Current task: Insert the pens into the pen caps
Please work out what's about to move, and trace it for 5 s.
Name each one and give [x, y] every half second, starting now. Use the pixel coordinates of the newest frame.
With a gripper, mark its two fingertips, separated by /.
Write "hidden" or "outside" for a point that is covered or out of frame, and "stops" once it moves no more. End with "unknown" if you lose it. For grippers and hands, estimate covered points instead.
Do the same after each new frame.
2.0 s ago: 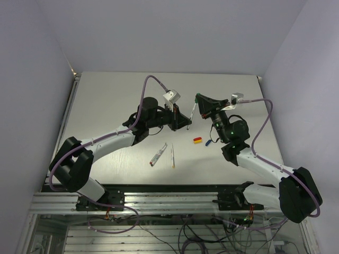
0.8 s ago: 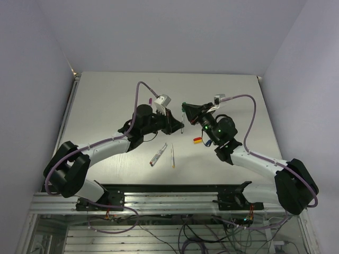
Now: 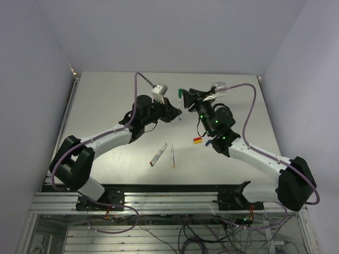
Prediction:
white pen with green tip: [180, 107] [162, 101] [156, 106] [154, 109] stops
green pen cap: [180, 93] [162, 90] hidden hidden hidden hidden hidden [154, 101] stops
robot's left gripper: [181, 112]/[181, 112] [162, 107]/[162, 107] [156, 111]/[156, 111] [154, 112]/[155, 112] [153, 114]/[157, 114] [153, 112]/[158, 112] [153, 114]/[160, 115] [146, 140]/[153, 142] [149, 151]/[155, 153] [150, 151]/[157, 153] [151, 154]/[156, 156]
robot's right gripper: [183, 89]/[190, 88] [200, 97]/[206, 97] [201, 103]/[206, 104] [199, 105]/[204, 106] [198, 106]/[203, 107] [198, 106]/[202, 107] [200, 107]/[205, 108] [210, 115]/[215, 117] [209, 118]/[214, 119] stops

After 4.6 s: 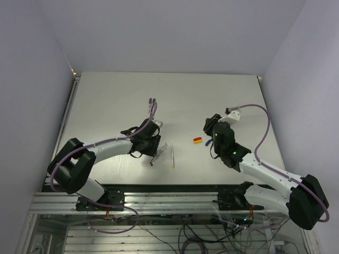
white pen with red tip: [158, 153] [157, 153] [155, 152] [156, 150] [158, 145] [154, 142] [147, 143] stops
white pen with blue tip: [159, 156] [160, 156] [161, 157] [159, 155] [155, 153] [151, 151] [147, 148] stops
robot's left gripper: [150, 152]/[156, 154] [151, 155]/[156, 157] [152, 155]/[154, 156] [154, 154]/[154, 154] [158, 146]/[158, 146] [154, 141]/[154, 141] [143, 143]/[143, 143] [145, 146]/[145, 146] [147, 147]/[147, 147] stops
robot's right gripper: [208, 119]/[212, 120] [207, 119]/[212, 120] [207, 119]/[212, 121] [208, 122]/[212, 124] [200, 131]/[206, 133] [195, 134]/[200, 136] [194, 134]/[199, 136] [193, 135]/[198, 137] [194, 137]/[198, 139] [195, 135]/[200, 137] [197, 134]/[201, 136]

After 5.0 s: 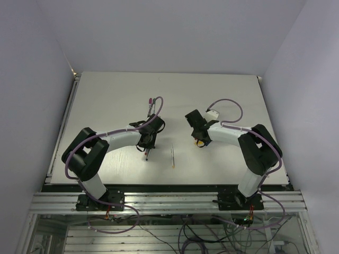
white pen with red tip: [149, 143] [149, 143] [149, 142] [149, 138] [147, 137] [155, 129] [165, 120] [177, 115] [187, 117] [188, 116] [190, 115]
red pen cap: [198, 138] hidden hidden hidden hidden hidden hidden [208, 100] [202, 95] [198, 96] [196, 97]
robot's left gripper: [149, 147]/[149, 147] [148, 146]/[148, 146] [147, 144]/[147, 144] [147, 140]/[147, 140] [143, 140]/[143, 140] [147, 135]/[147, 135] [162, 115]/[162, 115] [178, 120]/[178, 120] [186, 122]/[186, 122] stops
robot's right gripper: [197, 134]/[201, 136] [198, 135]/[200, 135] [198, 133]/[199, 134] [197, 126]/[199, 127] [197, 126]/[199, 127] [198, 123]/[200, 124] [211, 108]/[213, 109] [209, 97]/[211, 97] [203, 90]/[205, 90] [199, 93]/[200, 93] [197, 95]/[198, 94]

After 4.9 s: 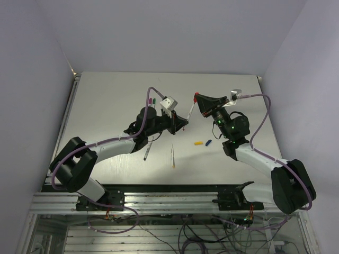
white pen with red tip: [190, 115] [190, 115] [190, 114] [190, 115] [189, 114] [177, 108] [163, 100] [153, 94] hidden [141, 108] [141, 108]
red pen cap: [196, 97] [195, 97] [194, 99] [193, 100] [189, 101] hidden hidden hidden hidden hidden hidden
robot's left gripper: [188, 122]/[188, 122] [188, 122]/[188, 122] [189, 121]/[189, 121] [190, 118]/[190, 118] [189, 117]/[189, 117] [180, 101]/[180, 101] [170, 89]/[170, 89] [149, 107]/[149, 107] [139, 112]/[139, 112] [141, 111]/[141, 111] [140, 110]/[146, 110]
robot's right gripper: [196, 95]/[198, 94] [196, 95]/[198, 94] [195, 97]/[196, 96] [193, 99]/[194, 99] [188, 100]/[190, 100] [180, 115]/[180, 115] [189, 109]/[193, 109] [199, 110]/[205, 111] [202, 112]/[208, 114] stops

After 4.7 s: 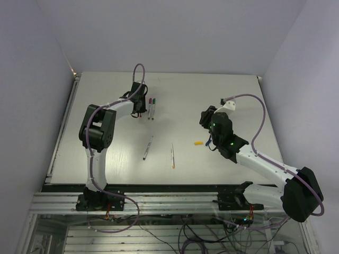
white pen with blue tip: [148, 148] [148, 148] [148, 148] [148, 148] [148, 148] [148, 148] [148, 148] [150, 146] [152, 141] [155, 136] [157, 132]
robot's left gripper: [142, 111]/[144, 111] [140, 110]/[146, 110] [133, 109]/[141, 108] [138, 130]/[152, 132] [141, 140]/[154, 142] [144, 145]/[154, 147] [146, 149]/[150, 150] [149, 149]/[149, 149] [153, 143]/[153, 143] [156, 135]/[156, 135] [157, 134]/[157, 134]
robot's right gripper: [203, 112]/[208, 114] [203, 112]/[208, 114] [206, 114]/[212, 116] [214, 122]/[220, 125] [216, 129]/[222, 132] [217, 130]/[222, 133] [217, 131]/[222, 134] [214, 136]/[219, 139] [209, 137]/[215, 140] [208, 139]/[213, 142] [209, 140]/[209, 140]

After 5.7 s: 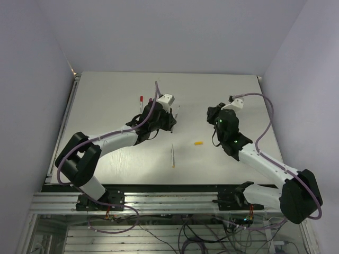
white pen with blue tip: [175, 119] [190, 120] [194, 119] [195, 119] [194, 119] [192, 122] [188, 123] [185, 122] [175, 113] [167, 107] [164, 107]
blue pen cap: hidden [206, 100] [203, 101] [201, 102] [200, 103] [195, 108] [190, 109] [187, 109] [177, 101] [172, 96] hidden
robot's left gripper: [176, 122]/[176, 122] [190, 123]/[190, 123] [194, 125]/[194, 125] [194, 124]/[194, 124] [194, 124]/[194, 124] [192, 123]/[192, 123] [188, 122]/[188, 122] [184, 122]/[184, 122] [181, 115]/[181, 115] [168, 105]/[168, 105] [162, 106]/[162, 106]
robot's right gripper: [211, 108]/[211, 108] [209, 96]/[209, 96] [205, 97]/[205, 97] [203, 99]/[204, 99] [201, 100]/[202, 100] [196, 105]/[197, 105] [191, 108]/[192, 108] [187, 107]/[188, 108] [194, 103]/[198, 103] [204, 109]/[209, 109] [206, 113]/[210, 114]

